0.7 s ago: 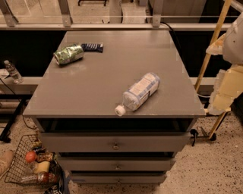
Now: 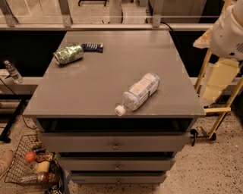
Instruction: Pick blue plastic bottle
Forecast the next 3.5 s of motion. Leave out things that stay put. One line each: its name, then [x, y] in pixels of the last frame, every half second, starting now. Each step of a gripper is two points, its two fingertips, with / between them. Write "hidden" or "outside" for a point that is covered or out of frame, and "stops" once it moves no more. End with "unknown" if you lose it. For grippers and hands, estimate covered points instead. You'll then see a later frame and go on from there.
clear plastic bottle with blue and white label: [140, 93] [140, 93] [140, 93] [140, 93] [140, 93] [140, 93] [141, 88] [144, 80]
robot gripper: [205, 104]/[194, 45] [185, 103]/[170, 48] [166, 103]/[147, 51] [152, 104]/[130, 56] [149, 107]/[127, 66] [150, 109]/[133, 77] [152, 101]/[139, 76] [154, 87]/[145, 69]

